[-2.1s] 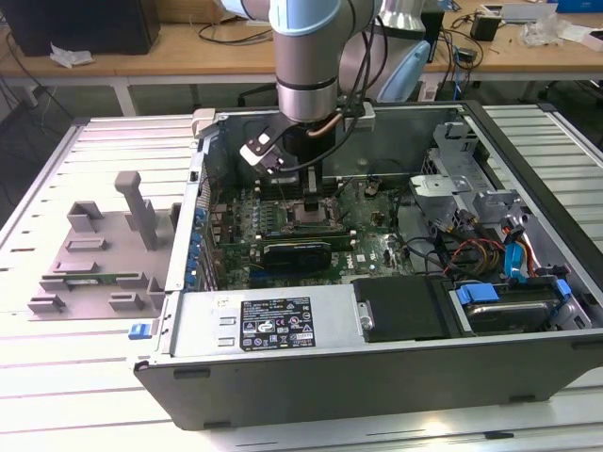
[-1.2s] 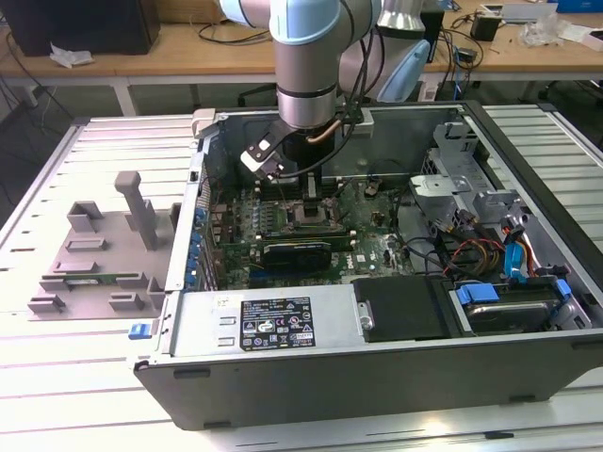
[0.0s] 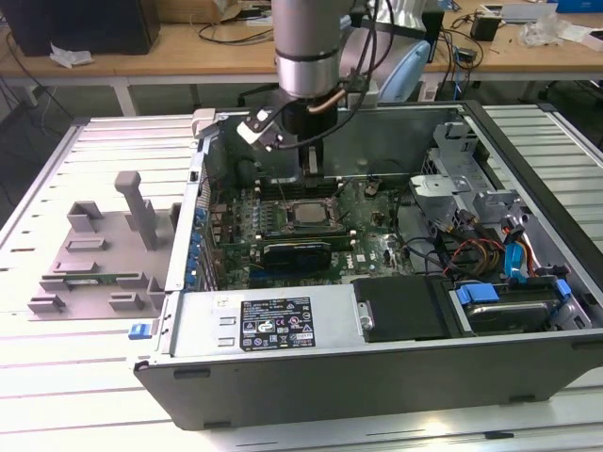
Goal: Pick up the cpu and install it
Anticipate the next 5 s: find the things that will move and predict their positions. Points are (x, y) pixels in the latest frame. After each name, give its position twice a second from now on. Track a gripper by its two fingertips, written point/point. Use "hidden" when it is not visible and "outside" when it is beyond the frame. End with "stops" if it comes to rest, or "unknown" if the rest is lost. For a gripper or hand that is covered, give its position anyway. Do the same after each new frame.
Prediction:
gripper: (312, 194)/(312, 194) (313, 178)/(313, 178) (313, 177)/(313, 177) (313, 177)/(313, 177) (313, 177)/(313, 177) (313, 177)/(313, 177) (316, 177)/(316, 177) (324, 177)/(324, 176) (336, 176)/(336, 176) (344, 176)/(344, 176) (349, 176)/(349, 176)

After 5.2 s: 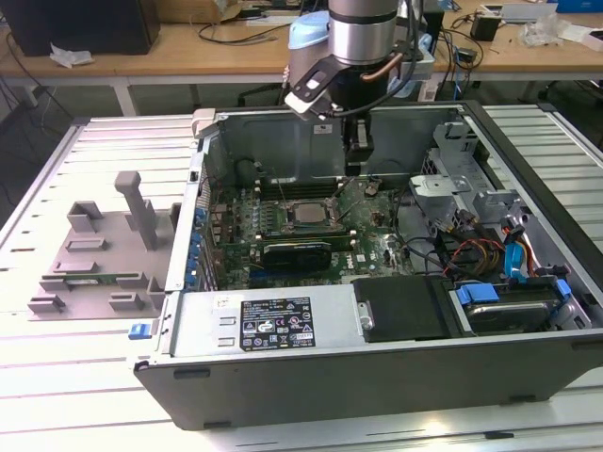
gripper: (351, 176)/(351, 176) (361, 176)/(361, 176) (369, 176)/(369, 175) (374, 175)/(373, 175) (373, 178)/(373, 177) (372, 183)/(372, 182) (371, 190)/(371, 190) (370, 193)/(370, 193) (364, 193)/(364, 193) (357, 193)/(357, 193) (352, 193)/(352, 193)

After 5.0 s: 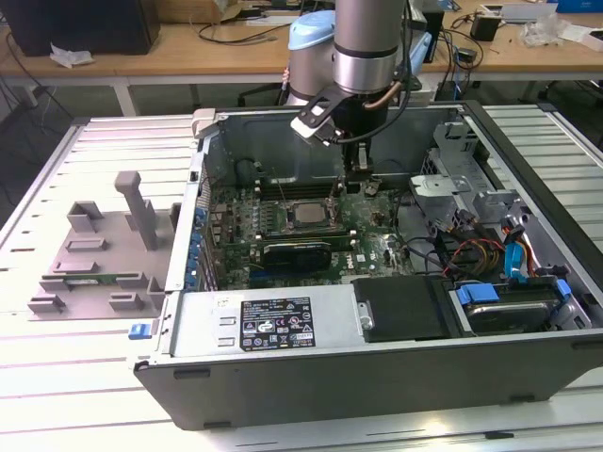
metal CPU socket cover: (336, 196) (335, 195) (333, 195) (332, 195) (325, 200) (319, 206) (313, 211) stops
gripper: (352, 193)/(352, 193) (350, 193)/(350, 193) (346, 193)/(346, 193) (344, 193)/(344, 193) (341, 194)/(341, 193) (340, 194)/(340, 194) (336, 195)/(336, 195) (328, 197)/(328, 197) (319, 203)/(319, 203) (306, 207)/(306, 207) (304, 208)/(304, 208)

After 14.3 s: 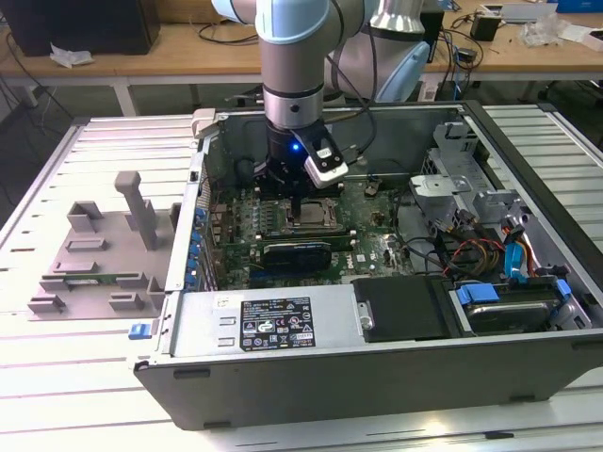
gripper: (297, 212)/(296, 212) (295, 213)/(294, 213) (293, 214)/(293, 214) (293, 214)/(293, 214) (294, 215)/(293, 215) (298, 214)/(297, 214) (298, 212)/(298, 212) (298, 207)/(298, 207) (298, 200)/(298, 200) (314, 200)/(314, 200) (314, 200)/(314, 200)

